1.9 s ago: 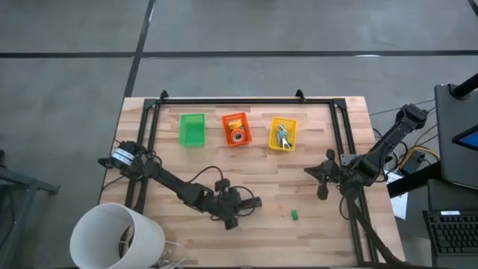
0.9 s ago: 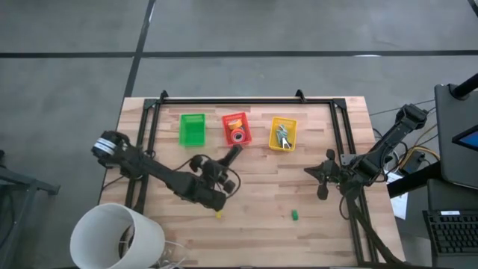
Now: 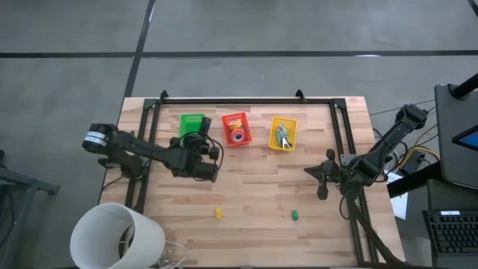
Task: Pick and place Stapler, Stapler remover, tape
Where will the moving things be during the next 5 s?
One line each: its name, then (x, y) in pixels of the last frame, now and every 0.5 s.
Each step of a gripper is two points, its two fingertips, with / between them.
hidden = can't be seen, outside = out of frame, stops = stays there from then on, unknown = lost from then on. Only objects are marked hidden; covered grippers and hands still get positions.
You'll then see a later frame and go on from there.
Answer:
black stapler: (204, 130) (193, 128) (194, 129) (196, 129) (196, 125) (197, 126) (198, 127) (199, 129) (200, 132) stops
robot's left gripper: (199, 135)/(206, 136) (190, 133)/(197, 133) (192, 134)/(198, 134) (194, 134)/(200, 134) (193, 129)/(199, 129) (193, 132)/(199, 132) (195, 133)/(201, 133) (197, 134)/(203, 134) (196, 134)/(205, 134) (208, 140)/(218, 143) (218, 180)/(226, 184)

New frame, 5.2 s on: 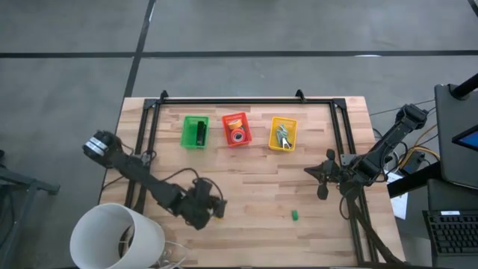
robot's left gripper: (220, 198)/(227, 201) (222, 210)/(230, 215) (215, 210)/(224, 213) (215, 211)/(223, 215) (217, 208)/(222, 210) (219, 194)/(222, 195) (209, 159)/(213, 161) (197, 136)/(201, 138) (190, 136)/(194, 137) (192, 133)/(196, 134) (201, 137)/(209, 139)

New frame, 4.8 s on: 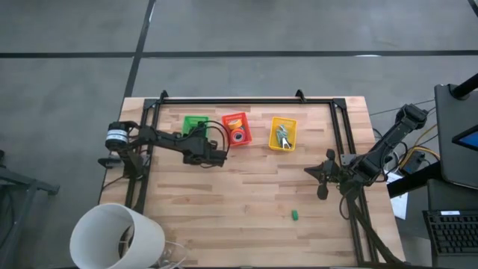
green staple remover: (295, 215) (295, 215) (295, 215) (295, 215) (293, 215) (291, 214) (291, 213) (289, 212) (281, 205) (275, 199) (273, 196)
robot's left gripper: (191, 134)/(198, 135) (232, 148)/(239, 151) (250, 154)/(257, 159) (251, 155)/(257, 160) (253, 157)/(259, 162) (253, 157)/(259, 163) (253, 158)/(259, 163) (254, 160)/(260, 165) (261, 179)/(265, 185) (262, 188)/(266, 194) (267, 190)/(270, 196)
robot's right gripper: (304, 170)/(304, 170) (303, 172)/(303, 172) (301, 192)/(301, 192) (303, 220)/(302, 214) (300, 228)/(297, 213) (294, 222)/(293, 207) (291, 219)/(291, 207) (289, 215)/(288, 207) (277, 208)/(277, 200) (273, 202)/(275, 194) (271, 198)/(272, 190)

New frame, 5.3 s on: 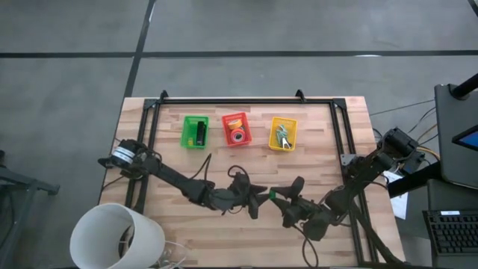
green staple remover: (272, 194) (270, 194) (267, 192) (265, 191) (265, 187) (256, 175) (243, 160) hidden hidden hidden (192, 134)
robot's left gripper: (267, 188)/(271, 194) (267, 187)/(271, 193) (267, 185)/(272, 191) (268, 186)/(271, 189) (267, 185)/(269, 187) (261, 176)/(263, 178) (224, 143)/(228, 145) (195, 132)/(199, 132) (192, 131)/(196, 132) (199, 130)/(206, 133) (253, 154)/(253, 154)
robot's right gripper: (270, 196)/(271, 189) (266, 197)/(268, 189) (264, 194)/(265, 186) (264, 194)/(265, 185) (270, 197)/(273, 185) (278, 196)/(280, 185) (286, 194)/(288, 186) (287, 192)/(287, 190) (287, 190)/(287, 190) (287, 191)/(287, 191) (275, 201)/(275, 201)

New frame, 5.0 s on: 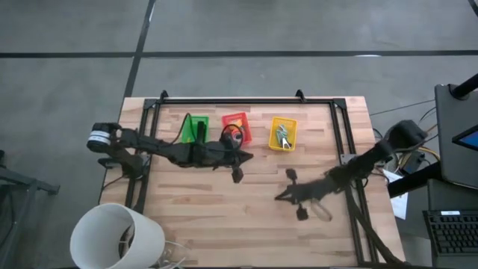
robot's left gripper: (253, 154)/(253, 154) (235, 155)/(235, 155) (210, 160)/(210, 160) (200, 156)/(200, 156) stops
robot's right gripper: (275, 201)/(275, 201) (290, 178)/(290, 178) (298, 166)/(298, 166) stops

